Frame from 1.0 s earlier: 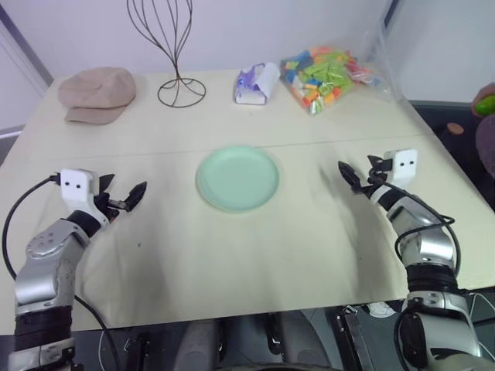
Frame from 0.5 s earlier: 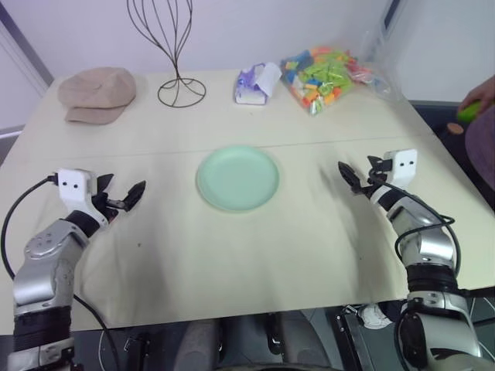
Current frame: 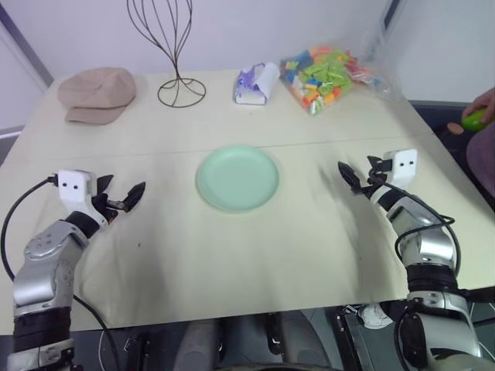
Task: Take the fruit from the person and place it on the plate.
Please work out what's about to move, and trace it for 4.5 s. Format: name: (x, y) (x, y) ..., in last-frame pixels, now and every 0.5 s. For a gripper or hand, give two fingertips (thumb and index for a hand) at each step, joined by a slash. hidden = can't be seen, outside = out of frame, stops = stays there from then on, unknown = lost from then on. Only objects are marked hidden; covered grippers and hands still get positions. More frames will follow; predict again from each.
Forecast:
yellow-green mango: (478, 120) (476, 104) (325, 77) (291, 73) (292, 67) (292, 61) (297, 60) (301, 63) (295, 86) (252, 161)
left gripper: (145, 182)/(114, 175) (145, 182)/(113, 175) (145, 182)/(112, 175) (145, 177)/(115, 167) (147, 169)/(119, 156) (149, 162)/(123, 144) (151, 160)/(126, 142) (153, 157)/(129, 138) (152, 151)/(127, 132) (159, 181)/(135, 159)
right gripper: (338, 162)/(367, 155) (337, 162)/(367, 156) (337, 162)/(366, 156) (329, 145)/(353, 141) (314, 118)/(333, 115) (300, 91)/(312, 89) (289, 80)/(301, 78) (277, 76)/(291, 75) (270, 101)/(286, 97) (236, 164)/(254, 153)
person's hand: (483, 121)/(463, 117) (480, 100)/(459, 100) (340, 67)/(307, 63) (308, 59)/(273, 54) (305, 52)/(274, 47) (301, 45)/(274, 41) (302, 43)/(278, 42) (304, 42)/(282, 46) (319, 31)/(283, 34) (442, 108)/(429, 107)

